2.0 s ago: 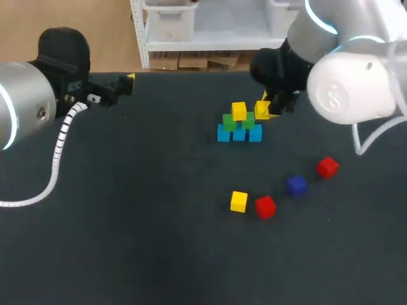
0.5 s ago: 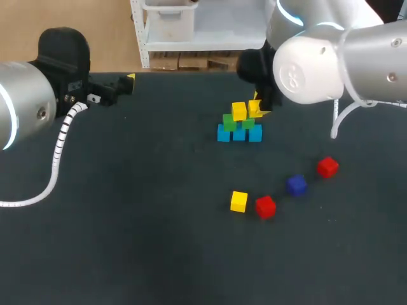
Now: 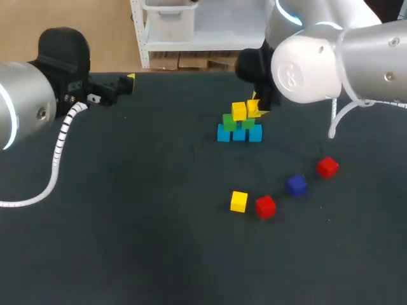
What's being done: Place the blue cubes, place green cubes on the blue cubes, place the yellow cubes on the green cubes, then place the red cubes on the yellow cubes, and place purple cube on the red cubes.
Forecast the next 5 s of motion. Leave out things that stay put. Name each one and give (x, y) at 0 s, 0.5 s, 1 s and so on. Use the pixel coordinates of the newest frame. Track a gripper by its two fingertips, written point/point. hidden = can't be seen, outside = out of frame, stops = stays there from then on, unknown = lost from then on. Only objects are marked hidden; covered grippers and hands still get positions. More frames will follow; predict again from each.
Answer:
robot's left gripper: (88, 66)/(129, 79) (88, 66)/(129, 79) (88, 66)/(129, 79) (88, 66)/(129, 79) (88, 66)/(129, 79) (88, 66)/(129, 79) (88, 66)/(129, 79) (88, 66)/(129, 79) (88, 66)/(129, 79) (88, 66)/(129, 79) (130, 86)/(165, 113)
robot's right gripper: (259, 112)/(257, 102) (258, 114)/(256, 105) (257, 115)/(255, 104) (260, 119)/(256, 92) (275, 102)/(277, 74) (291, 87)/(301, 61) (308, 72)/(326, 50) (318, 71)/(339, 50) stops

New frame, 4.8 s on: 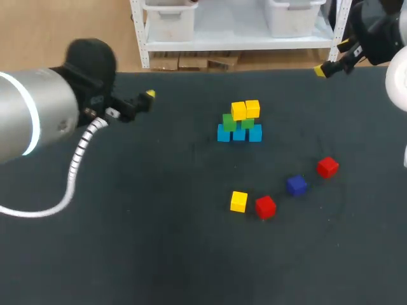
yellow cube: (238, 202) (238, 202) (238, 202) (238, 202) (238, 202) (238, 202) (238, 202) (238, 203) (236, 196) (214, 153) (217, 130)
robot's left gripper: (109, 74)/(147, 95) (147, 101)/(171, 136) (195, 142)/(200, 183) (233, 155)/(223, 193) (239, 169)/(233, 201) (245, 171)/(239, 206) (243, 178)/(237, 213) (242, 184)/(238, 212) (241, 189)/(239, 201) (214, 142)/(215, 153) (212, 109)/(211, 120)

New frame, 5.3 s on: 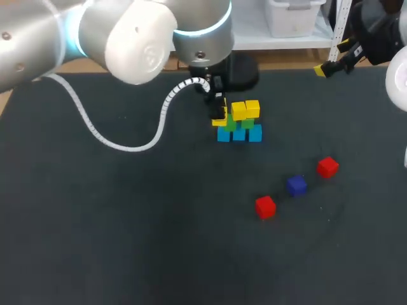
robot's left gripper: (222, 106)/(221, 118) (223, 100)/(223, 110) (225, 106)/(225, 116) (226, 102)/(226, 112) stops

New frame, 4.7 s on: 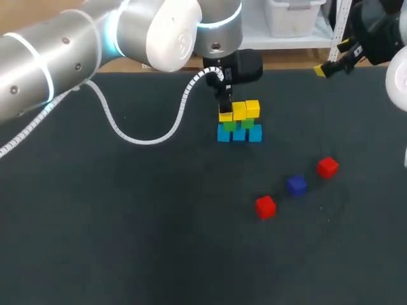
robot's left gripper: (227, 104)/(227, 113) (227, 103)/(228, 113) (224, 89)/(228, 116) (218, 87)/(226, 116) (235, 116)/(243, 150) (218, 126)/(231, 161) (174, 93)/(200, 127) (126, 81)/(159, 108) (97, 60)/(132, 84) (95, 63)/(130, 84) (95, 63)/(130, 84)

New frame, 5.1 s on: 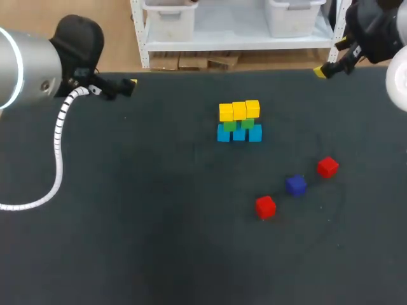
red cube: (266, 207) (266, 207) (266, 207) (266, 207) (266, 207) (266, 207) (265, 208) (268, 186) (266, 127) (248, 96) (240, 97)
robot's right gripper: (318, 72)/(337, 48) (320, 110)/(325, 75) (300, 157)/(285, 119) (286, 190)/(264, 158) (281, 203)/(259, 173) (281, 217)/(259, 188) (272, 214)/(260, 196) (272, 192)/(265, 182) (271, 124)/(266, 114) (249, 98)/(248, 88) (243, 100)/(243, 91)

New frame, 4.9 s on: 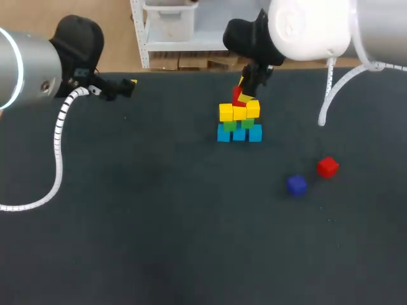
red cube: (240, 97) (238, 97) (235, 98) (234, 99) stops
robot's right gripper: (243, 100)/(243, 90) (241, 101)/(241, 91) (238, 101)/(238, 92) (237, 103)/(237, 95) (236, 103)/(236, 94) (235, 102)/(236, 92) (235, 106)/(237, 86) (258, 99)/(258, 73) (301, 120)/(304, 94) (326, 151)/(330, 124) (325, 175)/(339, 152)

